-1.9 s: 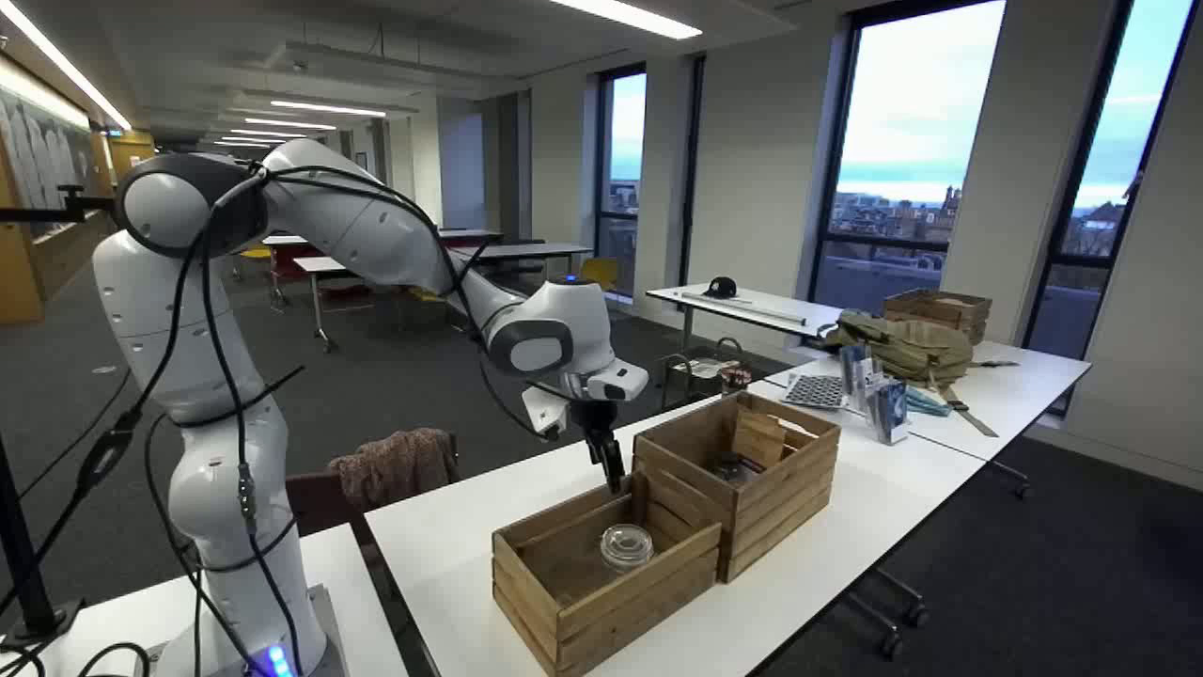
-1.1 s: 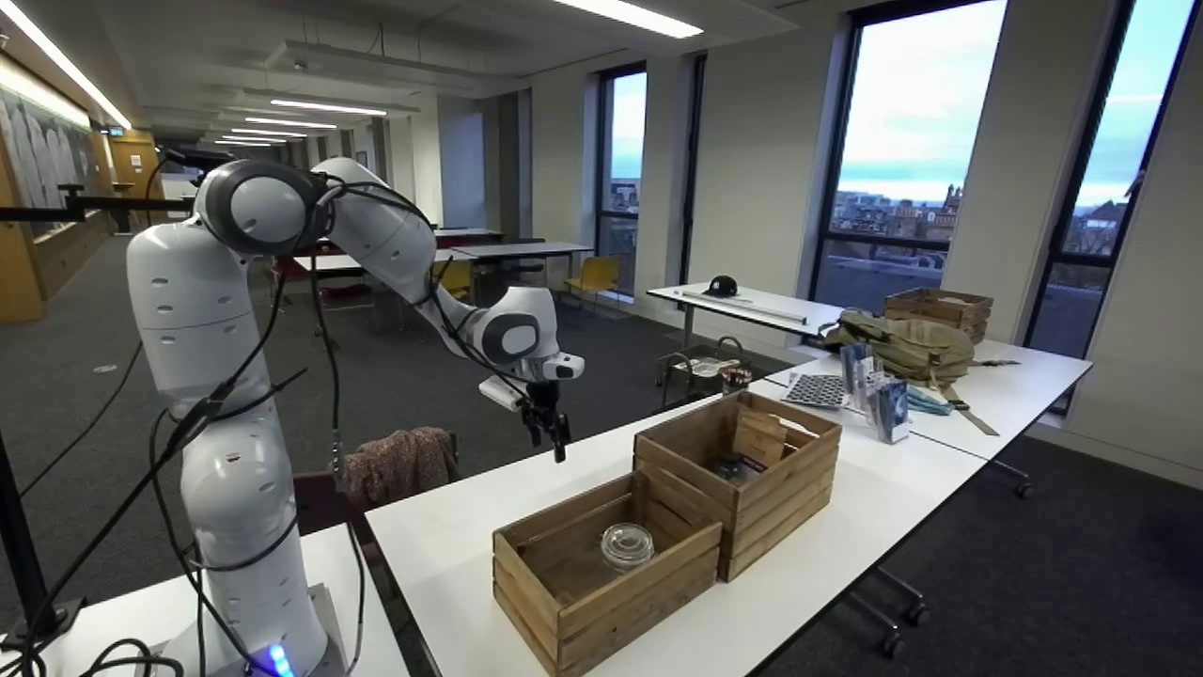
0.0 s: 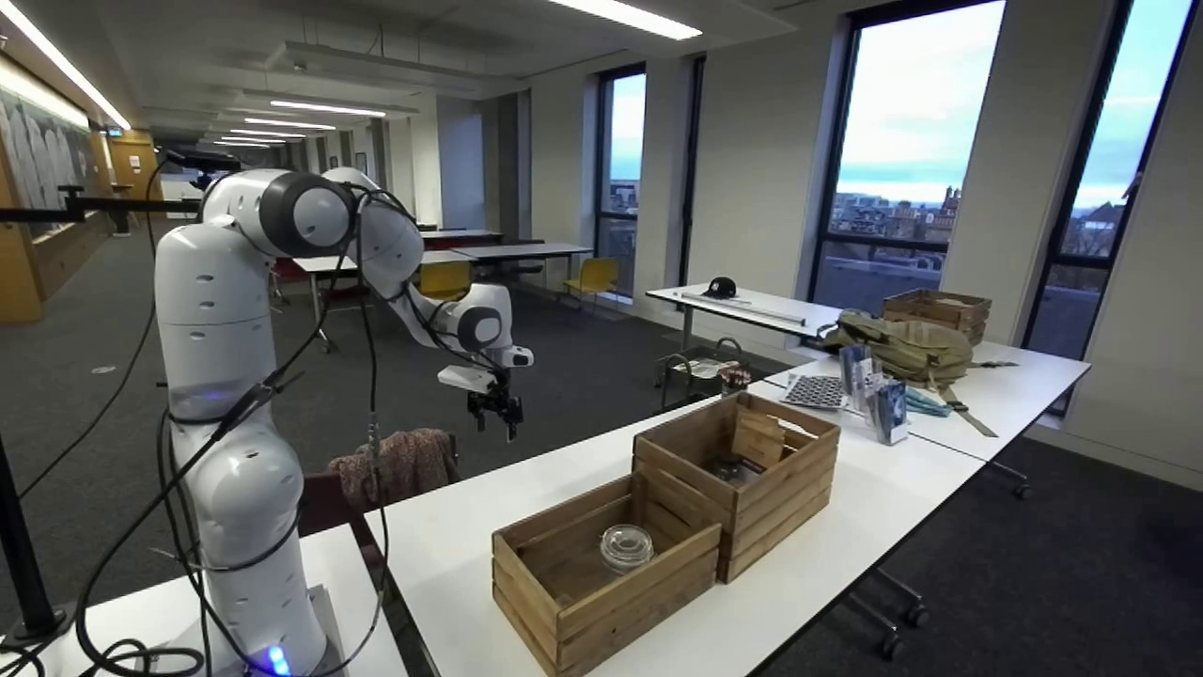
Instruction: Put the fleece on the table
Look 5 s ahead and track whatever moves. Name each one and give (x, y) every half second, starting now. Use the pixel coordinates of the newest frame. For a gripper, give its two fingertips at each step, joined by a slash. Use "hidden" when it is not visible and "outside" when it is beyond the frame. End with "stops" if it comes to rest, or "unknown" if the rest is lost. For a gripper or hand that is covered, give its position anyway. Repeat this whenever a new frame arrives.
gripper: (512, 439)/(484, 430) (483, 431)/(454, 425) (455, 418)/(424, 414) (437, 424)/(404, 423) (447, 419)/(415, 421) (449, 407)/(416, 407) (459, 428)/(427, 427) (456, 433)/(424, 432) (457, 437)/(426, 435) (434, 429)/(404, 428) (423, 435)/(408, 435)

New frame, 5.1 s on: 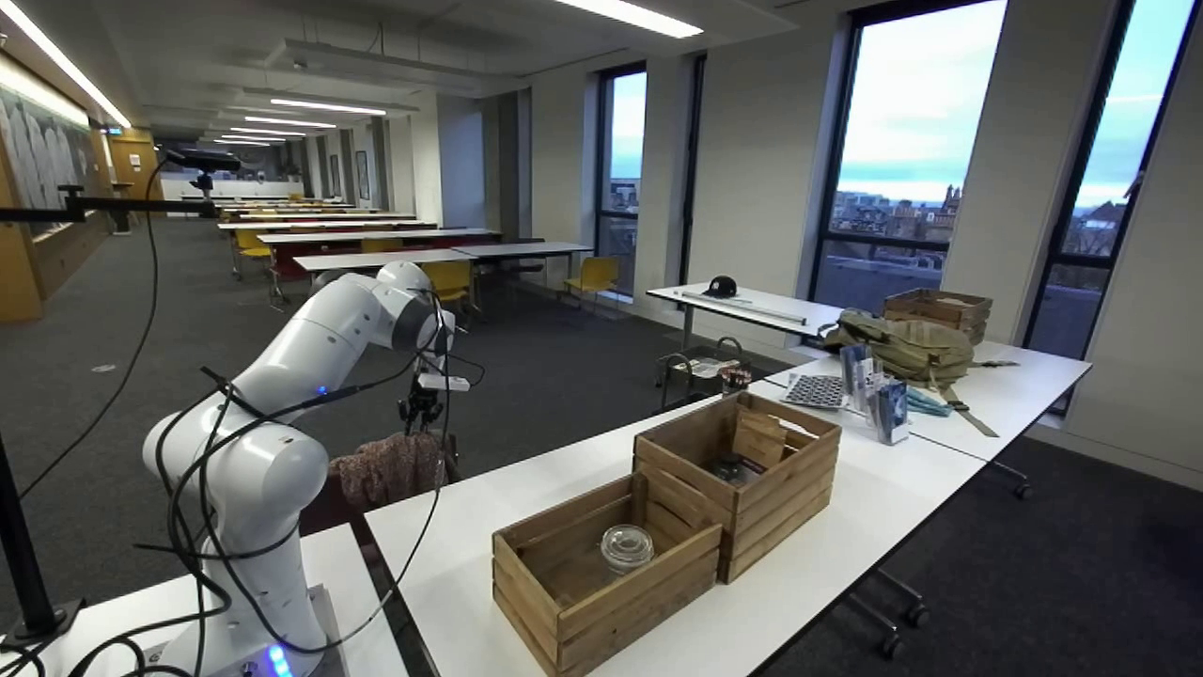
brown knitted fleece: (397, 472) (397, 472) (397, 464) (396, 456) (383, 441) (354, 423) (303, 404) (289, 404) (332, 417) (380, 432) (406, 455)
gripper: (422, 436)/(410, 436) (419, 435)/(416, 435) (414, 417)/(410, 417) (403, 397)/(400, 398) (386, 364)/(383, 365) (346, 318)/(343, 320) (286, 276)/(285, 278) (281, 277)/(282, 279) (353, 281)/(355, 283) (432, 295)/(431, 296) (494, 342)/(492, 342)

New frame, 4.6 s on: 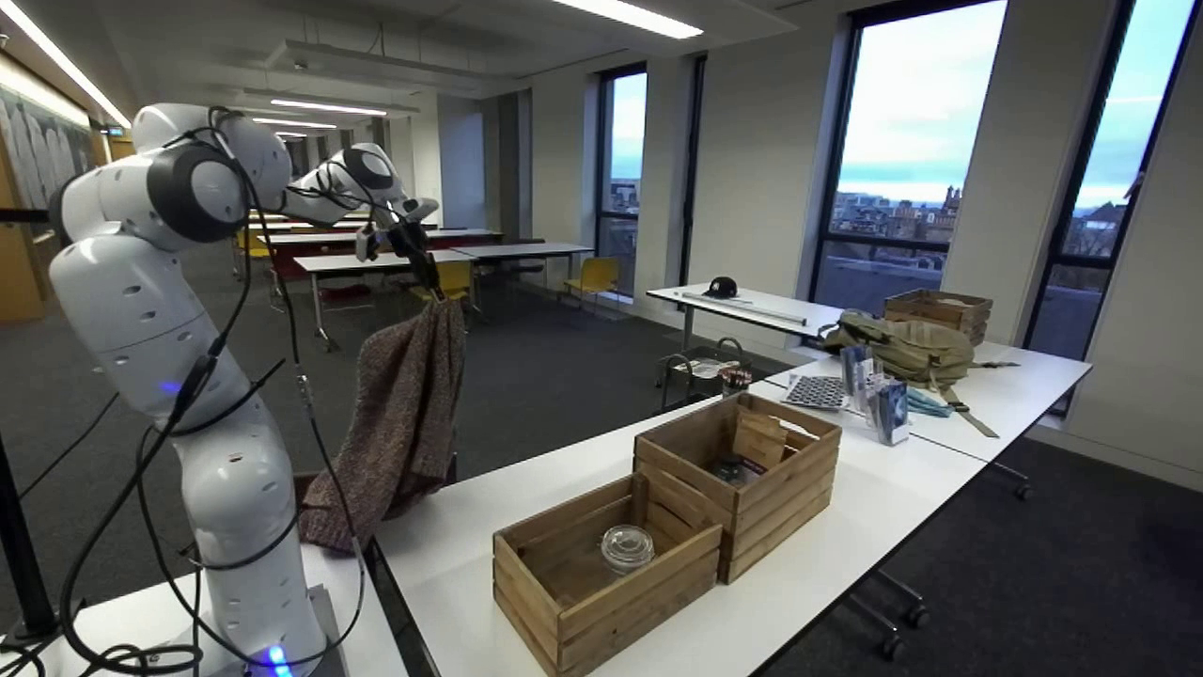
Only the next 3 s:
brown knitted fleece: (389, 434) (410, 461) (430, 487) (429, 491) stops
gripper: (447, 303)/(447, 304) (500, 351)/(499, 351) (516, 391)/(515, 391) (526, 411)/(525, 411) (521, 424)/(517, 422) (518, 425)/(507, 419) (498, 407)/(479, 401)

